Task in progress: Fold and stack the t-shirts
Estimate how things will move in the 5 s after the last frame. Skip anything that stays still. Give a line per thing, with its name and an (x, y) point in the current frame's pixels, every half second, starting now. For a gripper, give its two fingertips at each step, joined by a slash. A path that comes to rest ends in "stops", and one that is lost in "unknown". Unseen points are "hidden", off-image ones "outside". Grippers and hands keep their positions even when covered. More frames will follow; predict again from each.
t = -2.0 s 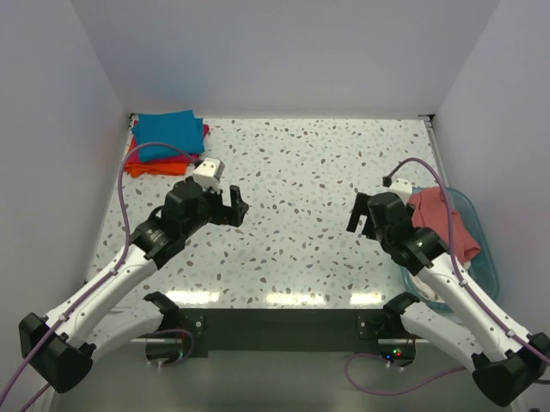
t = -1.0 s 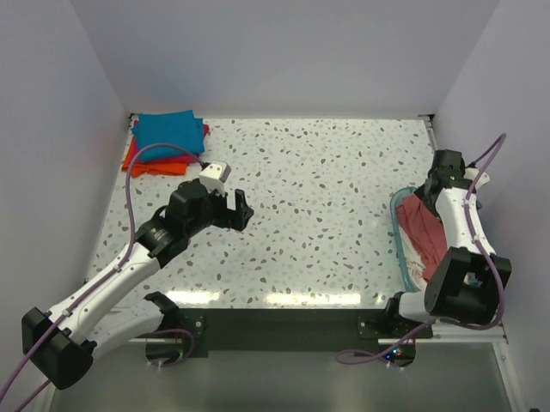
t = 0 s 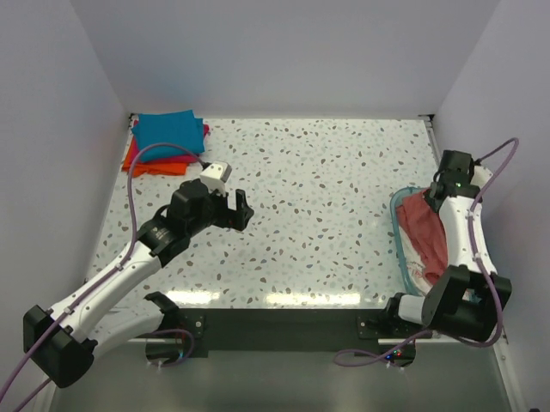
salmon-red t-shirt: (434, 230) (371, 224) (307, 218) (278, 215) (278, 215) (277, 215) (271, 211) (272, 184) (269, 176) (241, 188) (239, 185)
robot's left gripper: (225, 203)/(252, 211) (221, 200)/(249, 208) (207, 195)/(236, 199) (217, 239)/(239, 238) (232, 249)/(250, 249) (248, 250)/(248, 250) (207, 216)/(207, 216) (166, 161)/(166, 161) (62, 126)/(62, 126) (141, 76)/(141, 76) (220, 102)/(233, 96)
robot's right gripper: (434, 204)/(434, 204) (363, 123)/(363, 123) (307, 124)/(307, 124) (315, 200)/(335, 200) (283, 243)/(300, 237) (296, 242)/(297, 242) (349, 201)/(349, 201) (365, 154)/(365, 154) (428, 93)/(428, 93) (314, 110)/(314, 110) (351, 140)/(352, 140)

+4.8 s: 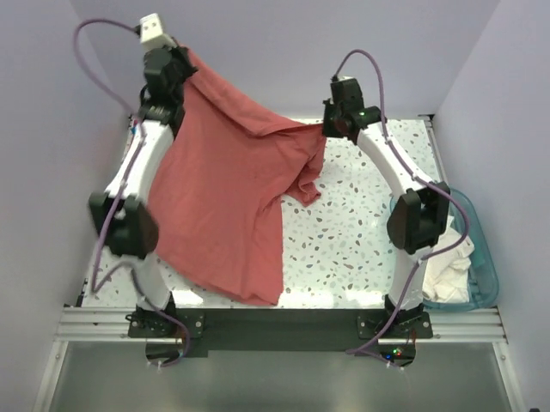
salmon-red t-shirt: (229, 189) (250, 180) (254, 179) (254, 179) (254, 179) (254, 179) (254, 179) (257, 179) (272, 175) (303, 179) (311, 201)
robot's left gripper: (185, 50)/(185, 50) (220, 142)/(237, 133) (231, 219)/(245, 214) (235, 252)/(248, 249) (238, 260)/(246, 258) (236, 264)/(247, 262) (237, 269)/(248, 269) (239, 269)/(239, 269) (207, 224)/(207, 224) (146, 173)/(146, 173) (205, 117)/(205, 117)
robot's right gripper: (327, 131)/(327, 131) (345, 151)/(362, 158) (340, 174)/(358, 179) (320, 188)/(334, 189) (308, 192)/(322, 192) (311, 194)/(318, 194) (314, 193)/(315, 193) (320, 189)/(320, 189) (380, 152)/(380, 152) (460, 100)/(460, 100) (389, 80)/(389, 80)

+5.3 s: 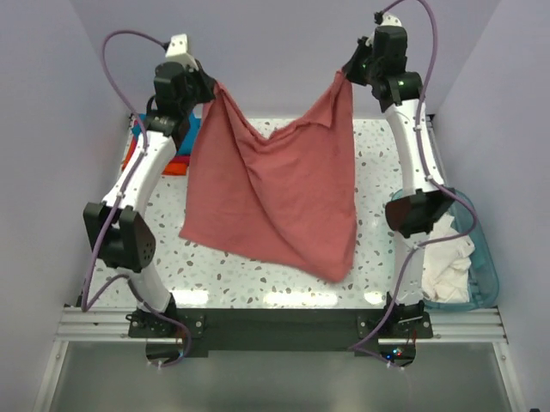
salmon-red t-shirt: (277, 187) (279, 58) (286, 135) (286, 174) (285, 176) (284, 170) (284, 166) stops
robot's left gripper: (213, 78)/(213, 78) outside (186, 138)/(186, 138) (179, 215)/(179, 215) (183, 188)/(183, 188) (188, 173)/(188, 173) (188, 173)/(188, 173) (184, 174)/(193, 166) (167, 189)/(180, 176) (179, 202)/(193, 190) (180, 205)/(193, 193)
robot's right gripper: (347, 67)/(347, 67) (415, 8)/(415, 8) (376, 168)/(376, 168) (379, 227)/(379, 227) (369, 188)/(369, 188) (361, 169)/(361, 169) (362, 152)/(362, 152) (353, 144)/(362, 148) (349, 169)/(360, 173) (327, 181)/(338, 185) (331, 186)/(333, 187)

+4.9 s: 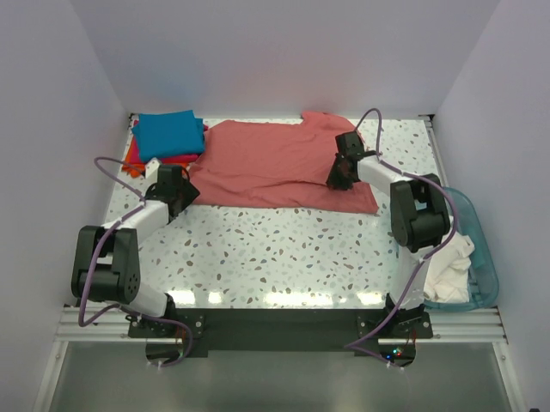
salmon-red t-shirt: (284, 166) (284, 166) (284, 166) (284, 166) (284, 166) (284, 166) (284, 166) (284, 166) (282, 168) (280, 189) (284, 220)
robot's left gripper: (180, 204)/(193, 192) (181, 205)/(193, 194) (181, 207)/(193, 197) (181, 205)/(193, 194) (181, 207)/(193, 195) (176, 209)/(188, 197) (180, 202)/(189, 193) (184, 199)/(185, 198) (178, 196)/(178, 196) (167, 228)/(167, 228) (161, 246)/(174, 227)
robot's right gripper: (329, 185)/(334, 187) (330, 177)/(330, 177) (317, 160)/(317, 160) (310, 158)/(310, 158) (303, 156)/(310, 156) (324, 154)/(344, 157) (352, 207)/(371, 215) (355, 207)/(371, 216) (367, 201)/(367, 201) (380, 209)/(380, 209) (375, 223)/(396, 236)

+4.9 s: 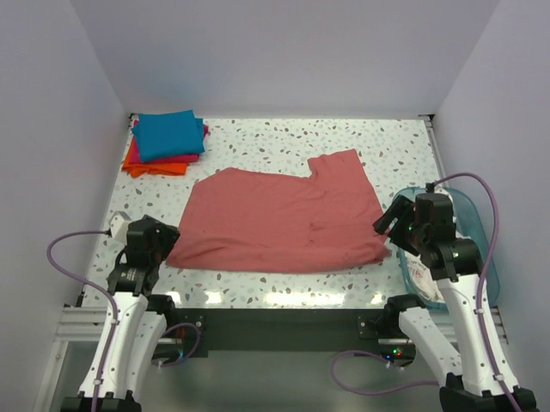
salmon-red t-shirt: (284, 220) (285, 223) (285, 225) (285, 225) (285, 225) (285, 225) (285, 225) (287, 226) stops
robot's left gripper: (163, 245)/(174, 229) (169, 187)/(182, 176) (196, 171)/(210, 166) (207, 169)/(223, 165) (211, 169)/(224, 168) (216, 171)/(222, 171) (219, 168)/(219, 168) (236, 204)/(236, 204) (217, 194)/(229, 193) (220, 206)/(233, 205) (220, 208)/(232, 207)
robot's right gripper: (375, 223)/(396, 236) (356, 175)/(375, 183) (341, 156)/(356, 161) (340, 155)/(356, 160) (340, 155)/(355, 159) (339, 156)/(354, 160) (339, 156)/(354, 161) (340, 153)/(355, 158) stops

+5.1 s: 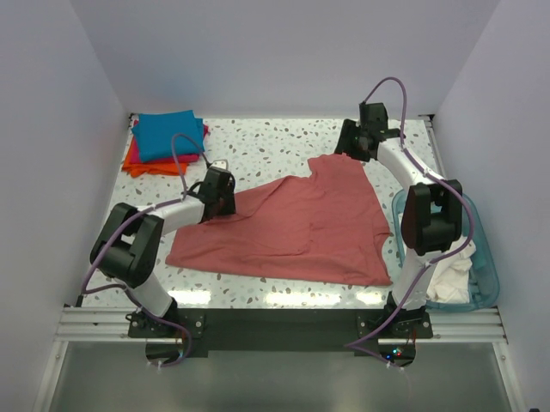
salmon-red t-shirt: (290, 228) (289, 227) (288, 226) (285, 222) (283, 219) (278, 212) (274, 206) (272, 209) (272, 219) stops
robot's left gripper: (221, 208)/(231, 207) (226, 206)/(227, 206) (220, 173)/(220, 173) (203, 167)/(203, 167) (201, 163)/(201, 163) (196, 147)/(196, 147) (190, 147)/(190, 147) (182, 153)/(182, 153) (180, 177)/(180, 177) (177, 205)/(179, 203) (172, 209)/(181, 200)
robot's right gripper: (336, 152)/(352, 156) (337, 152)/(352, 156) (339, 149)/(355, 153) (348, 147)/(362, 152) (352, 153)/(352, 153) (350, 135)/(350, 135) (358, 134)/(358, 134) (368, 155)/(368, 155) (371, 189)/(371, 189) (365, 223)/(365, 223) (357, 218)/(368, 223)

